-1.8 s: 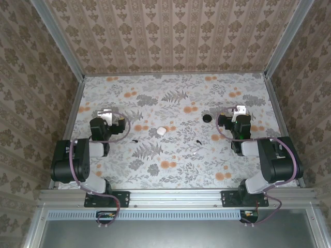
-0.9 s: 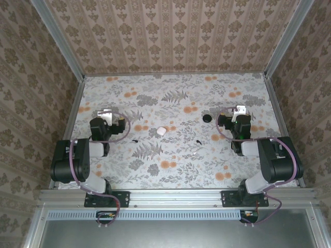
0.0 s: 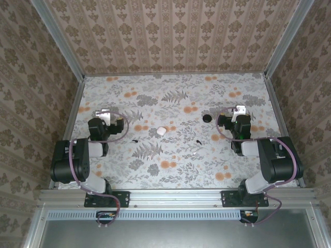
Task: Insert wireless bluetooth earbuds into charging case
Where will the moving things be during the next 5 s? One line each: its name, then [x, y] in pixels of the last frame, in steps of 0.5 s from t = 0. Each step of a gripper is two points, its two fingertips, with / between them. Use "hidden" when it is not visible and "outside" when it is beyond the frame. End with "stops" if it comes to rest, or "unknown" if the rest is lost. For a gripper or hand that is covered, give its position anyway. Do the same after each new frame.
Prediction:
round black charging case: [207, 118] [207, 118] [207, 118] [207, 118] [207, 118] [206, 121] [204, 124] [199, 115] [193, 107] [185, 102] [176, 99]
robot's left gripper: [103, 118]/[120, 118] [98, 104]/[116, 103] [133, 114]/[150, 118] [156, 127]/[171, 131] [159, 124]/[174, 128] [156, 127]/[171, 132] [160, 128]/[174, 134] [174, 111]/[186, 121] [186, 104]/[195, 113] [190, 100]/[197, 107] [190, 100]/[192, 101]
robot's right gripper: [224, 111]/[242, 112] [227, 97]/[246, 98] [210, 113]/[226, 115] [201, 115]/[217, 114] [199, 116]/[213, 114] [202, 119]/[211, 118] [199, 126]/[207, 126] [194, 103]/[201, 108] [189, 99]/[195, 105] [190, 98]/[195, 104] [188, 96]/[195, 103]

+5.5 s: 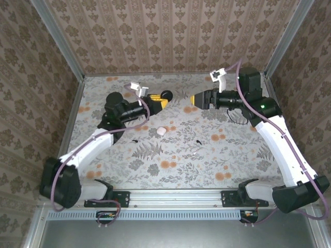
round black charging case: [167, 96] [164, 105] [162, 114] [161, 115] [162, 103] [163, 94] [164, 94] [164, 94] [164, 94] [168, 97] [168, 106]
robot's left gripper: [166, 99]/[167, 100] [160, 113]/[160, 114] [161, 118]/[161, 119] [160, 118]/[160, 120] [146, 100]/[150, 104] [158, 96]/[159, 99] [164, 97]/[164, 99] [159, 93]/[160, 95] [161, 93]/[162, 95] [163, 96]/[163, 96] [163, 105]/[163, 105]
robot's right gripper: [191, 96]/[199, 93] [174, 110]/[178, 104] [163, 114]/[166, 109] [160, 115]/[160, 113] [161, 102]/[163, 101] [163, 91]/[164, 90] [163, 92]/[164, 92] [164, 93]/[164, 92] [164, 93]/[164, 92] [165, 95]/[168, 93] [174, 100]/[177, 94]

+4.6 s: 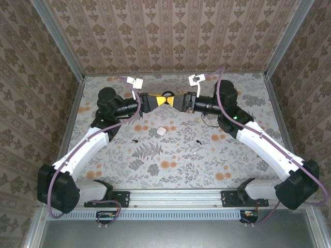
round black charging case: [169, 98] [168, 108] [169, 114] [169, 114] [171, 116] [171, 114] [176, 116] [171, 111] [169, 110] [169, 110] [173, 105]
robot's left gripper: [164, 97]/[164, 98] [164, 108]/[164, 108] [165, 114]/[165, 114] [166, 113]/[166, 113] [166, 115]/[166, 115] [167, 113]/[167, 113] [173, 117]/[173, 117] [167, 113]/[168, 113] [168, 113]/[168, 113] [168, 113]/[168, 114] [161, 112]/[168, 122]
robot's right gripper: [168, 96]/[172, 94] [171, 103]/[175, 97] [169, 110]/[173, 104] [171, 106]/[175, 103] [170, 105]/[174, 102] [170, 106]/[175, 103] [171, 101]/[178, 104] [174, 101]/[182, 106] [166, 104]/[173, 110] [167, 104]/[168, 106] [172, 98]/[174, 99]

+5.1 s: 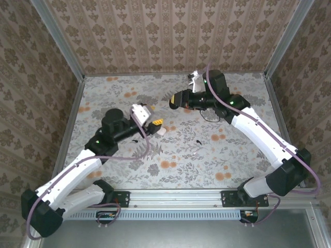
round black charging case: [174, 104] [173, 115] [174, 119] [174, 118] [173, 114] [168, 109] [166, 107] [166, 110] [166, 114] [167, 117] [168, 119]
robot's left gripper: [155, 109]/[163, 119] [163, 112]/[165, 119] [171, 115]/[171, 121] [171, 117]/[171, 117] [169, 113]/[169, 113] [163, 108]/[163, 108] [162, 107]/[162, 107] [155, 105]/[157, 111] [165, 114]/[165, 121] [168, 117]/[168, 118] [168, 120]/[168, 121]
robot's right gripper: [171, 97]/[173, 98] [169, 111]/[171, 110] [170, 114]/[171, 113] [170, 114]/[171, 113] [165, 109]/[170, 106] [166, 101]/[169, 101] [166, 100]/[167, 100] [167, 105]/[168, 104] [166, 110]/[167, 109] [166, 110]/[167, 109] [167, 109]/[170, 106]

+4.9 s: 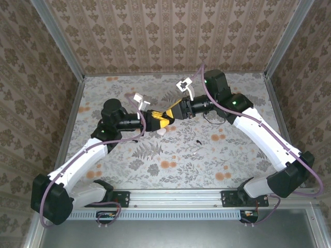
round black charging case: [168, 118] [167, 120] [151, 120] [136, 125] [128, 127] [123, 129] [122, 132] [122, 133] [128, 131] [134, 128] [136, 129]
robot's left gripper: [168, 119]/[168, 120] [166, 122]/[167, 123] [151, 122]/[152, 124] [135, 127]/[137, 128] [128, 130]/[130, 131] [123, 132]/[125, 133] [122, 135]/[123, 136] [122, 136]/[123, 137] [127, 134]/[129, 135] [134, 131]/[136, 132] [138, 131]/[140, 132]
robot's right gripper: [167, 110]/[169, 107] [168, 107]/[173, 105] [176, 108]/[184, 107] [157, 127]/[164, 126] [141, 133]/[145, 132] [130, 139]/[138, 136] [130, 139]/[137, 136] [136, 139]/[138, 138] [163, 144]/[164, 144] [170, 140]/[177, 136] [171, 144]/[174, 144]

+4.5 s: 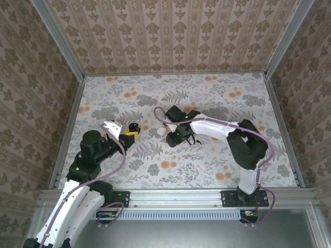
round black charging case: [134, 128] [136, 129] [138, 131] [140, 132] [141, 133] [143, 134] [143, 134] [145, 134] stops
black earbud: hidden hidden hidden hidden hidden [177, 145] [183, 153] [184, 154] hidden hidden hidden
robot's left gripper: [134, 131]/[136, 132] [138, 131]/[140, 132] [139, 133]/[140, 134] [139, 134]/[141, 135] [141, 135]/[142, 136] [143, 136]/[144, 137] [143, 136]/[144, 137] [144, 137]/[145, 137] stops
robot's right gripper: [170, 141]/[177, 136] [171, 144]/[174, 144] [170, 142]/[171, 142] [174, 135]/[176, 135] [169, 133]/[173, 132] [169, 138]/[173, 136] [170, 138]/[174, 136] [179, 141]/[183, 140] [179, 158]/[180, 158] [181, 150]/[182, 150] [184, 143]/[187, 143]

